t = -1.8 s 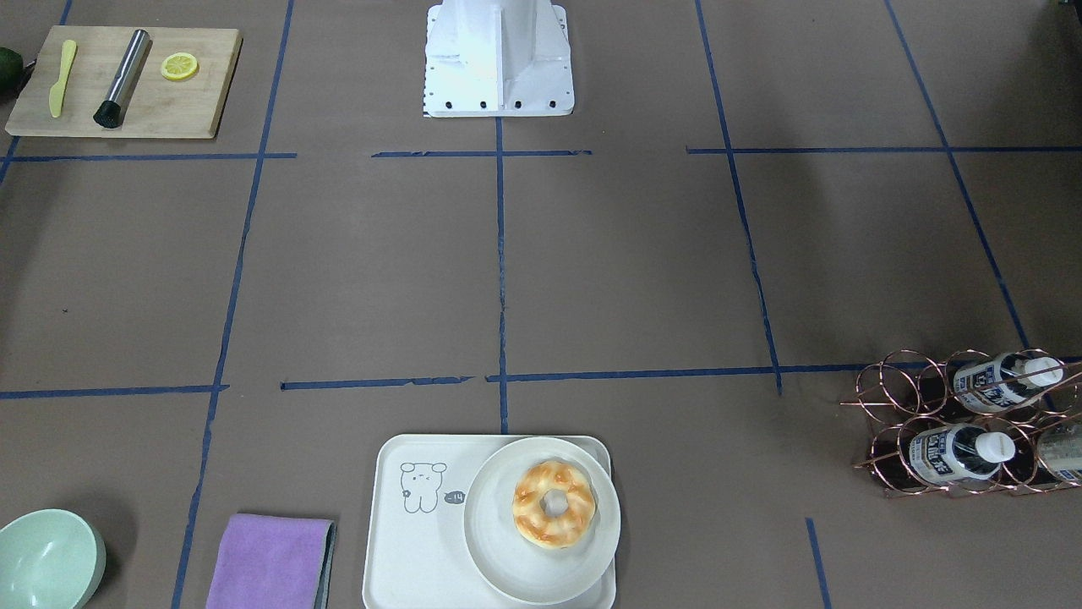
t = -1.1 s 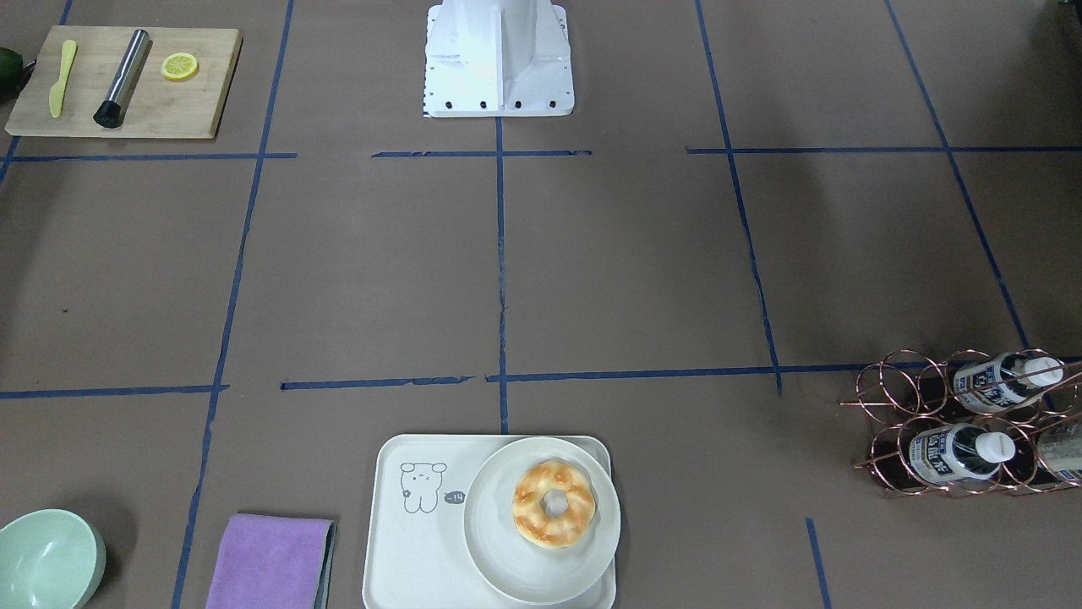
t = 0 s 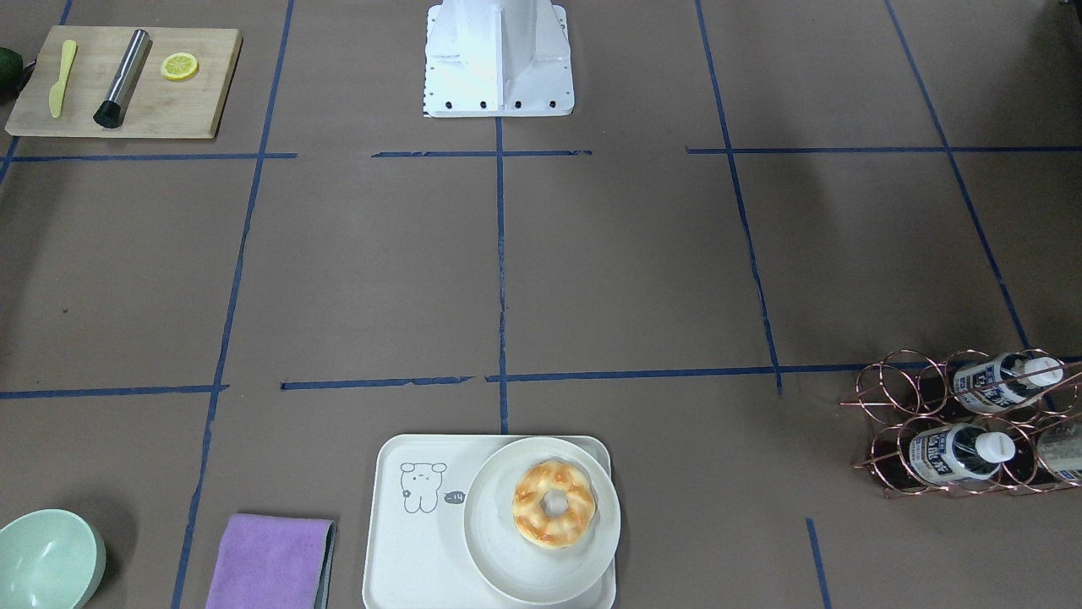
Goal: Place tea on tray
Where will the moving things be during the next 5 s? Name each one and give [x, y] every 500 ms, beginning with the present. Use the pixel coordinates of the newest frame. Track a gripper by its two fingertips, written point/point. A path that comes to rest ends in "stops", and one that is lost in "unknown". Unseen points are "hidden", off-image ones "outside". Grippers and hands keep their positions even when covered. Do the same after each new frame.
dark tea bottle with white cap: [999, 382] [999, 382] [999, 382] [999, 382] [999, 382] [999, 382] [999, 382] [999, 382] [998, 377] [1001, 369] [1019, 351]
robot's left gripper: outside outside outside/[1066, 247] outside/[1027, 298] [1080, 341]/[1007, 343] [1074, 366]/[1006, 368] [1068, 376]/[1009, 378] [1056, 380]/[1020, 382] [1053, 374]/[1026, 375] [1071, 365]/[1044, 365] outside

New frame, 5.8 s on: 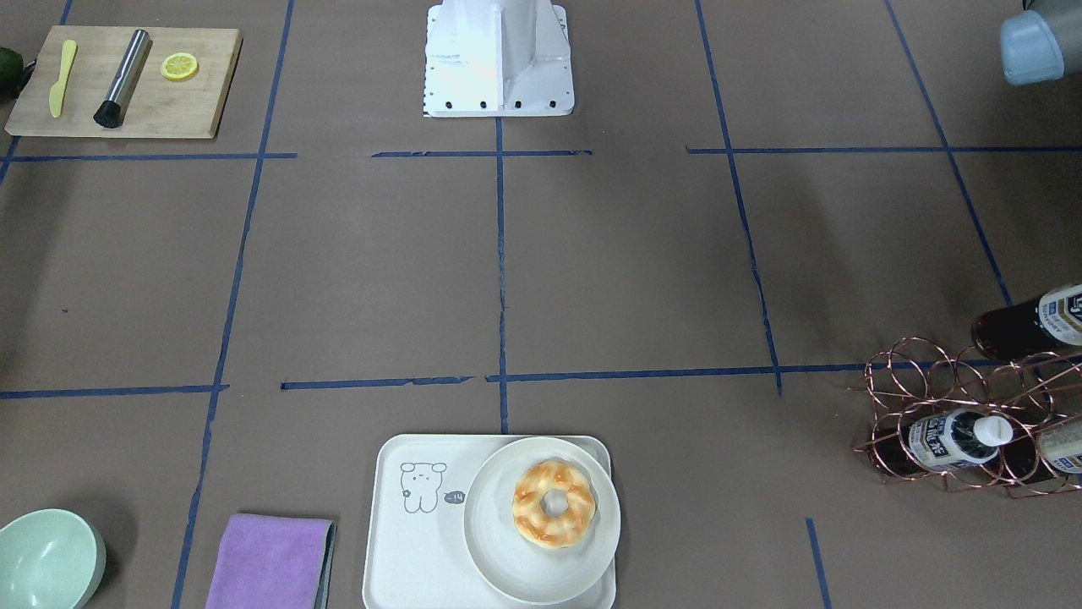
dark tea bottle with white cap: [1048, 321] [1006, 250] [929, 202] [772, 211] [618, 221] [563, 252] [535, 260] [511, 265] [504, 266] [498, 267] [494, 267]
robot's left gripper: outside outside [1011, 182]/[977, 180] [778, 188]/[746, 185] [646, 201]/[618, 199] [582, 228]/[555, 226] [530, 231]/[504, 229] [523, 241]/[498, 239] [526, 237]/[479, 232] [530, 213]/[455, 200] [569, 204]/[492, 190]

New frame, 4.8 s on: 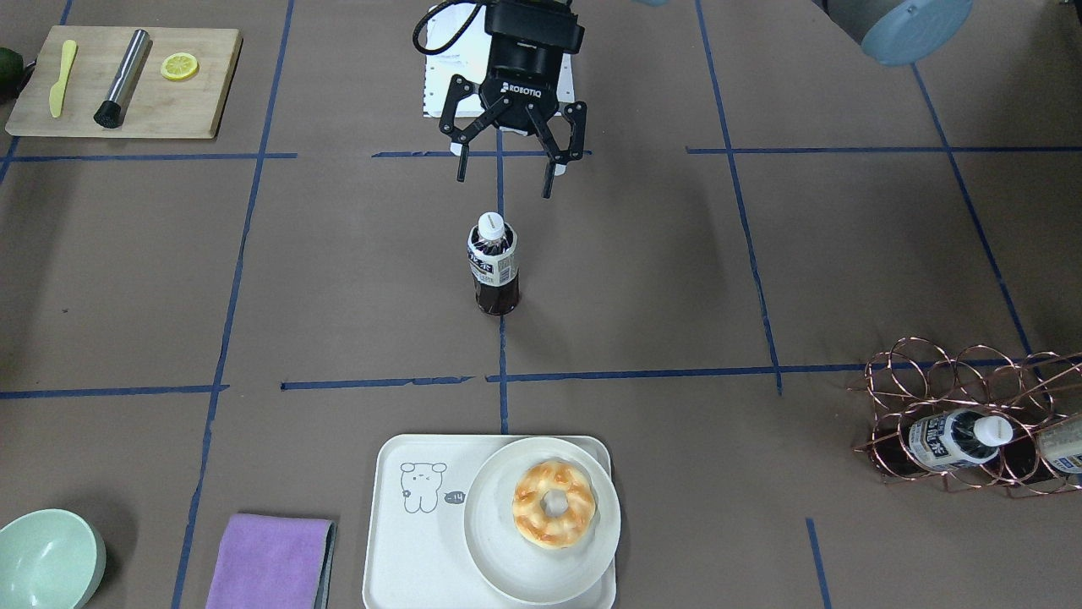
robot's left gripper: [542, 199]/[465, 184] [663, 229]/[586, 219] [790, 247]/[719, 247] [907, 226]/[835, 229] [977, 203]/[904, 205] [985, 194]/[914, 194] [1007, 193]/[935, 192] [1010, 192]/[938, 191] [1012, 192]/[940, 191] [1018, 193]/[945, 193] [1022, 195]/[948, 195]
robot's right gripper: outside outside outside outside [166, 262]/[78, 280] [376, 236]/[295, 247] [484, 211]/[408, 219] [511, 215]/[439, 220] [517, 220]/[456, 223] [509, 224]/[469, 226] [502, 225]/[474, 226]

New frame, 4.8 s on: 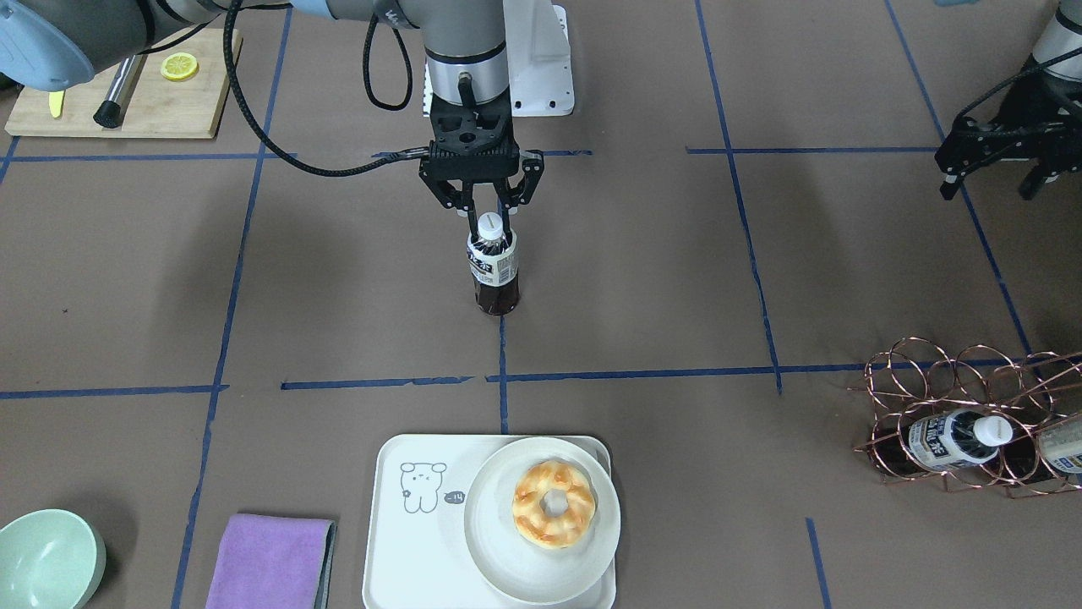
dark tea bottle with white cap: [494, 267] [484, 272] [469, 303] [441, 396] [414, 488] [404, 502] stops
robot's left gripper: [1021, 194]/[948, 194] [1022, 196]/[948, 196] [1021, 198]/[947, 197] [1020, 198]/[946, 197] [1020, 197]/[946, 196] [1020, 197]/[946, 196] [1021, 196]/[946, 195] [1021, 197]/[947, 196] [1021, 197]/[947, 196] [1020, 196]/[947, 195] outside/[1016, 188]
robot's right gripper: [506, 225]/[473, 227] [500, 219]/[474, 219] [477, 247]/[448, 247] [434, 349]/[402, 347] [415, 450]/[383, 448] [402, 476]/[370, 473] [398, 479]/[366, 476] [399, 478]/[365, 475] [412, 475]/[350, 473] [388, 425]/[293, 426] [228, 307]/[125, 318]

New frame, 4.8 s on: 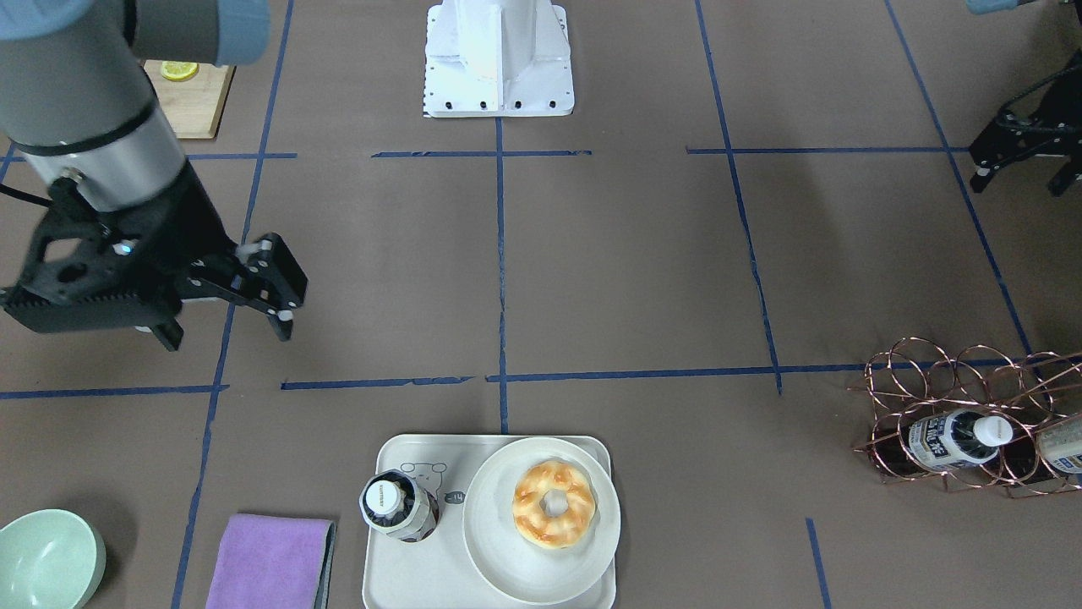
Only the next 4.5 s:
robot's left gripper: [1049, 190]/[977, 187] outside/[1079, 190] outside outside outside outside outside outside stops
robot's right gripper: [290, 337]/[188, 346] [120, 275]/[18, 290] outside outside outside stops

